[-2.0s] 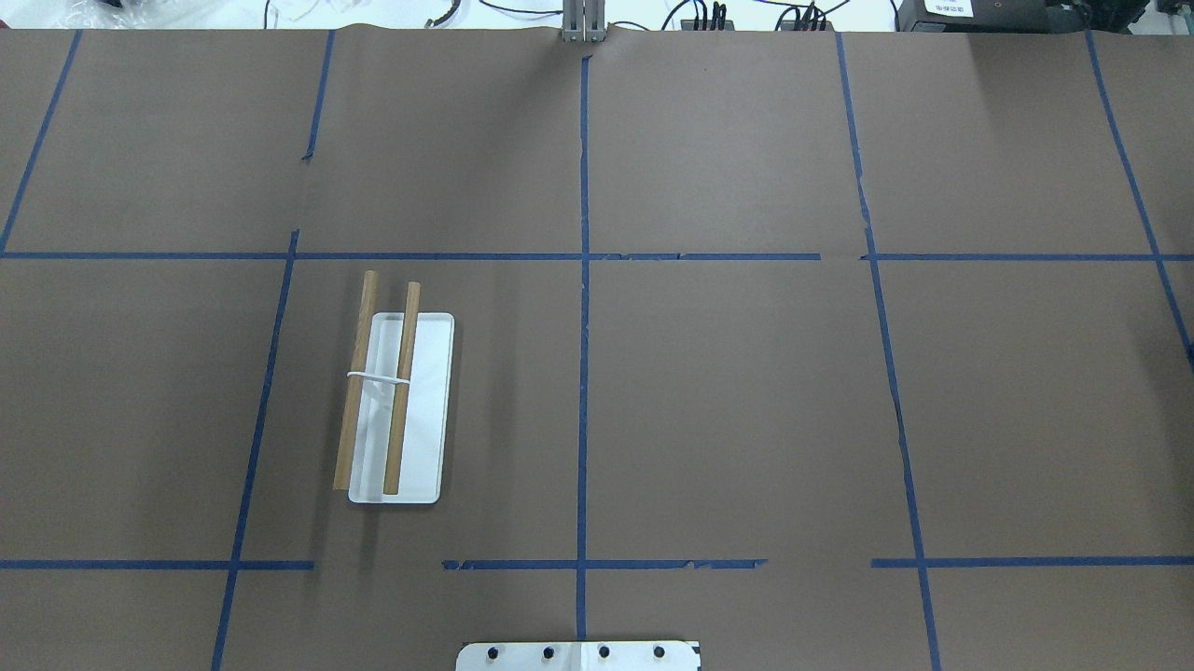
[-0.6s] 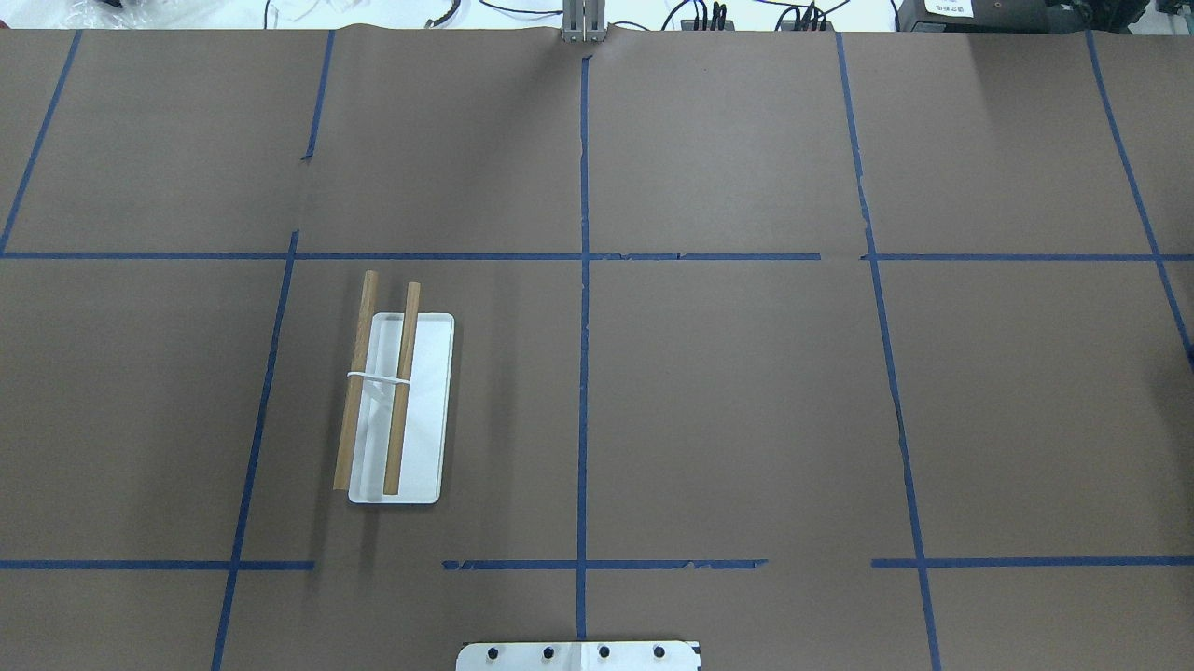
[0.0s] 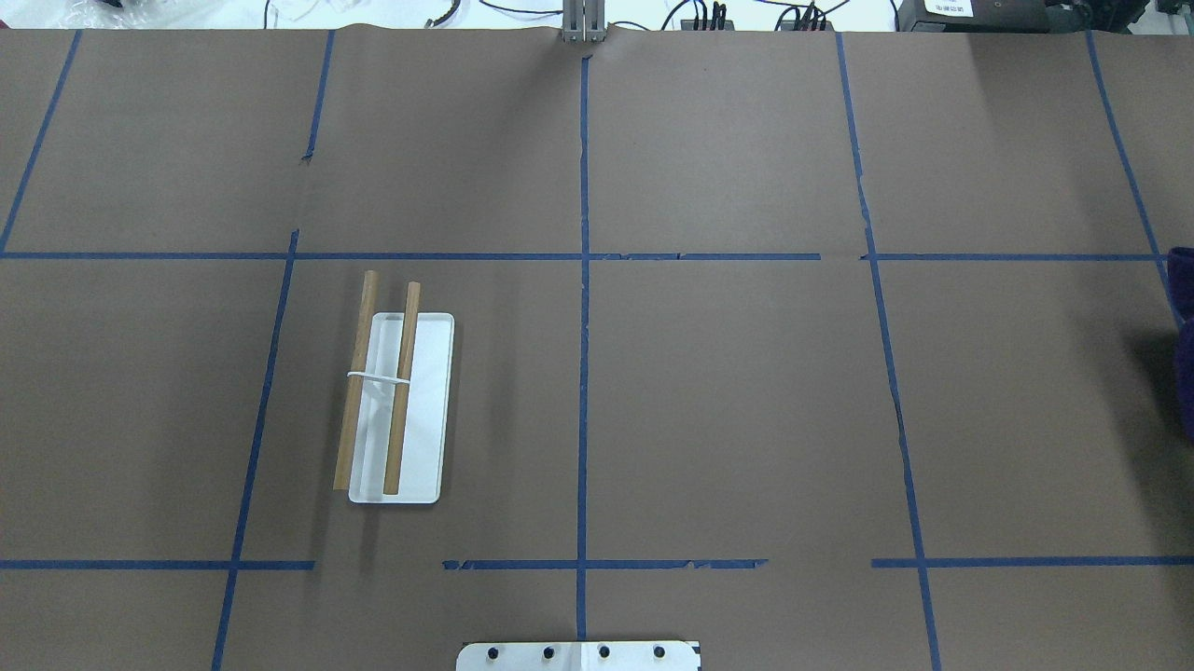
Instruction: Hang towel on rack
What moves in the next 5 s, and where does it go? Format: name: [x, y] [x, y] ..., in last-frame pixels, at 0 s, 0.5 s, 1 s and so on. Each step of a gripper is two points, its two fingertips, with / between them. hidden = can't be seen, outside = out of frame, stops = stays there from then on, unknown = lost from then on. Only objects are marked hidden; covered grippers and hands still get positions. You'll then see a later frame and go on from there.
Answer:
purple towel: [1187, 335] [1068, 294] [858, 264] [735, 284] [652, 325] [603, 348] [600, 347] [597, 347] [595, 347] [594, 347] [568, 354]
robot's left gripper: outside outside/[48, 86] [105, 106]/[177, 115] [317, 207]/[385, 186] [447, 278]/[520, 231] [513, 298]/[579, 229] [526, 298]/[587, 227] [544, 291]/[589, 234] [571, 267]/[572, 265] [573, 267]/[574, 265] [532, 290]/[533, 288]
robot's right gripper: outside [1176, 240]/[1177, 240] [921, 196]/[921, 196] [710, 261]/[711, 261] [623, 291]/[624, 291] [609, 296]/[610, 296] [597, 290]/[598, 291] [592, 287]/[593, 287] [592, 287]/[593, 287] [595, 284]/[598, 285] [600, 276]/[675, 291]

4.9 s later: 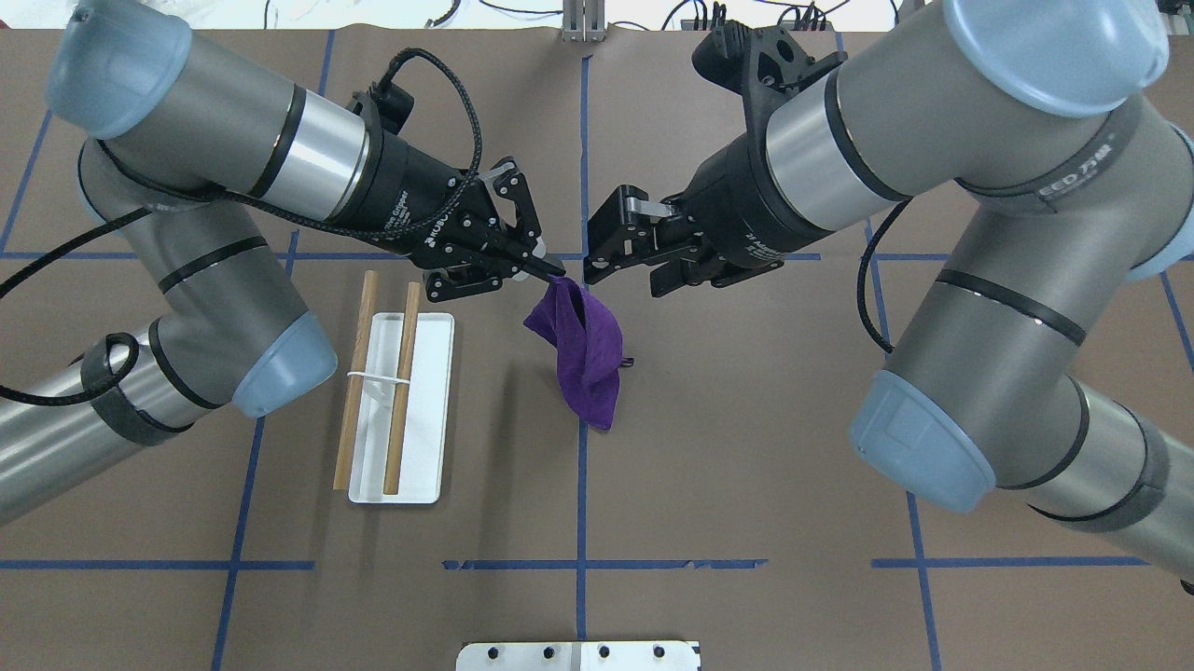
purple towel: [582, 347] [531, 373] [382, 373] [363, 370] [360, 369] [377, 376] [410, 388] stops
robot's left gripper: [555, 277]/[556, 276] [450, 326]/[451, 325] [257, 311]/[258, 310] [194, 322]/[195, 321] [188, 321]/[189, 320] [155, 339]/[167, 326] [106, 298]/[142, 258] outside/[28, 231] outside outside outside
robot's right gripper: [591, 276]/[648, 286] [635, 281]/[720, 298] [684, 276]/[765, 295] [742, 259]/[821, 279] [799, 255]/[875, 271] [828, 249]/[904, 263] [901, 228]/[977, 235] [1027, 224]/[1104, 221] outside outside outside

